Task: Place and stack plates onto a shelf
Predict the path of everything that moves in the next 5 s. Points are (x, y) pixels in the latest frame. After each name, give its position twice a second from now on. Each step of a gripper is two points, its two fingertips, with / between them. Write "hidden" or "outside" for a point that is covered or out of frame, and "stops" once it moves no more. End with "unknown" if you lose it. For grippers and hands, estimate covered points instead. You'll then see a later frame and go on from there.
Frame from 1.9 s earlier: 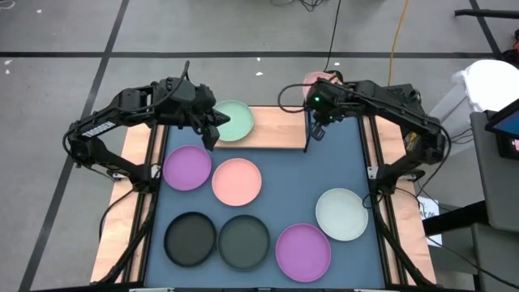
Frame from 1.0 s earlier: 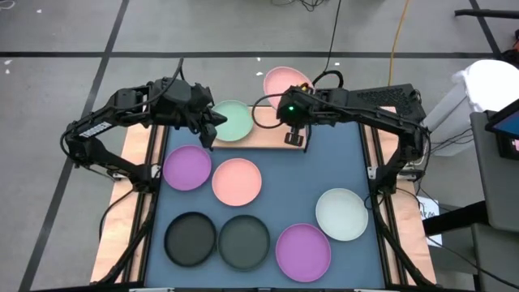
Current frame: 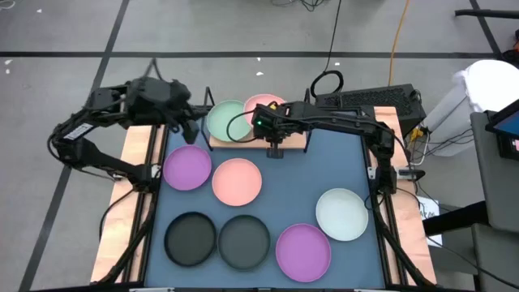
pink plate: (267, 114) (275, 118) (280, 120) stops
robot's left gripper: (207, 112)/(208, 112) (193, 107)/(193, 108) (197, 108)/(197, 109) (199, 109)/(199, 109) (201, 109)/(201, 110) (201, 109)/(201, 110) (201, 109)/(201, 110) (202, 115)/(202, 116) (222, 131)/(222, 131) (230, 131)/(230, 131) (245, 125)/(245, 126)
robot's right gripper: (269, 135)/(269, 135) (276, 134)/(276, 134) (280, 139)/(280, 139) (281, 141)/(281, 141) (277, 140)/(277, 140) (278, 140)/(278, 140) (278, 143)/(279, 138) (277, 135)/(280, 129) (293, 122)/(298, 116) (314, 121)/(320, 117) (309, 118)/(315, 114)

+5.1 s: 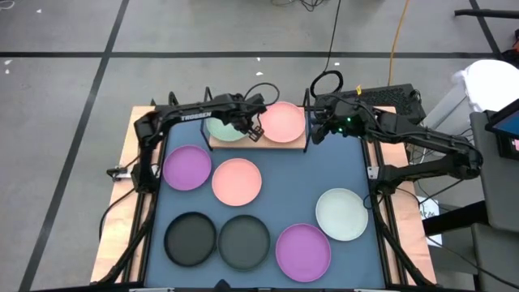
robot's left gripper: (246, 126)/(246, 126) (249, 129)/(249, 129) (253, 131)/(253, 131) (250, 123)/(250, 123) (235, 118)/(236, 118) (217, 154)/(218, 154) (206, 182)/(206, 182) (194, 186)/(199, 192) (189, 183)/(195, 191) (192, 182)/(198, 189) (197, 184)/(199, 188)
robot's right gripper: (309, 118)/(314, 114) (309, 118)/(314, 113) (309, 118)/(314, 113) (308, 121)/(313, 117) (305, 132)/(309, 128) (302, 144)/(306, 139) (299, 148)/(303, 144) (295, 155)/(299, 150) stops

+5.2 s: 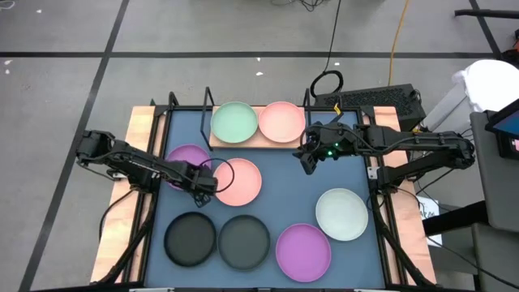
purple plate: (187, 166) (186, 170) (192, 172) (205, 170) (217, 164) (223, 152) (225, 147) (230, 139) (240, 117) (244, 108) (243, 110)
robot's left gripper: (198, 185)/(198, 187) (196, 189)/(196, 189) (199, 192)/(200, 192) (210, 191)/(210, 192) (219, 186)/(219, 186) (225, 171)/(225, 172) (226, 165)/(226, 165) (228, 160)/(228, 161) (237, 138)/(237, 139) (239, 131)/(239, 131) (242, 132)/(242, 132)
robot's right gripper: (293, 153)/(296, 148) (295, 152)/(298, 147) (305, 160)/(309, 156) (314, 177)/(319, 172) (334, 183)/(339, 178) (332, 198)/(338, 194) (334, 200)/(339, 196) stops

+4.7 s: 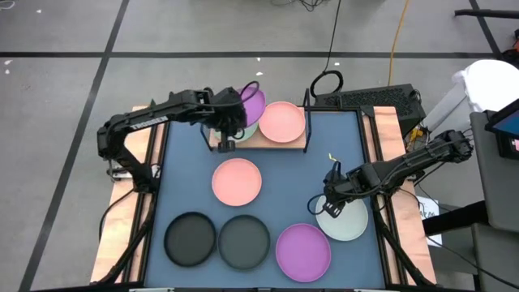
purple plate: (244, 108) (242, 112) (237, 115) (234, 117) stops
robot's right gripper: (331, 202)/(336, 196) (331, 202)/(335, 197) (331, 202)/(335, 197) (330, 200)/(335, 195) (330, 200)/(334, 195) (330, 200)/(334, 195) (330, 197)/(334, 191) (324, 197)/(324, 186) (326, 194)/(326, 185) (327, 197)/(327, 189) (327, 194)/(327, 192)

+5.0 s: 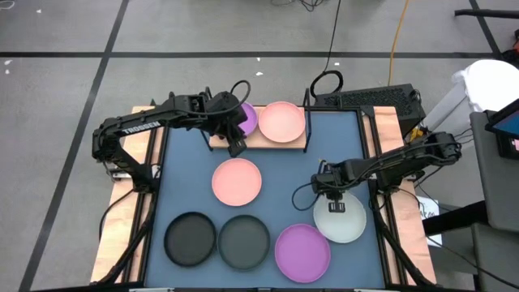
white plate: (340, 217) (330, 219) (319, 214) (298, 201) (283, 163) (272, 128) (268, 112) (272, 105) (277, 103) (277, 112) (280, 116)
purple plate: (302, 253) (296, 260) (295, 262) stops
robot's left gripper: (245, 133)/(247, 137) (245, 133)/(247, 137) (248, 132)/(250, 136) (250, 138)/(252, 141) (251, 137)/(253, 140) (239, 118)/(241, 122) stops
robot's right gripper: (327, 194)/(327, 192) (327, 193)/(327, 193) (326, 191)/(326, 190) (316, 186)/(316, 186) (303, 155)/(303, 155) (299, 120)/(299, 120) (292, 103)/(292, 103) (294, 99)/(294, 99) (299, 83)/(299, 83) (290, 94)/(290, 94) (291, 97)/(291, 97)

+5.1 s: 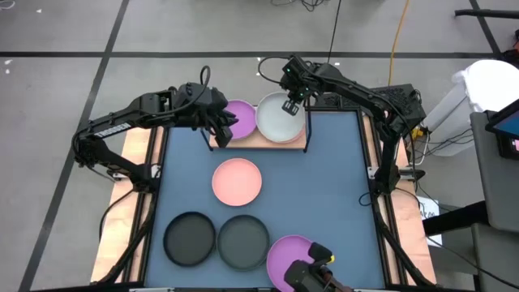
robot's left gripper: (236, 116)/(238, 120) (236, 116)/(238, 120) (236, 130)/(238, 134) (231, 152)/(234, 155) (222, 166)/(225, 168) (217, 164)/(228, 166) (216, 169)/(227, 170) (211, 194)/(219, 203) (207, 211)/(202, 224) (205, 215)/(201, 228) (206, 210)/(202, 222)
robot's right gripper: (292, 97)/(292, 96) (291, 97)/(292, 94) (292, 100)/(293, 98) (296, 105)/(298, 103) (300, 130)/(302, 128) (303, 135)/(304, 134) (306, 138)/(307, 136) (306, 147)/(307, 145) stops

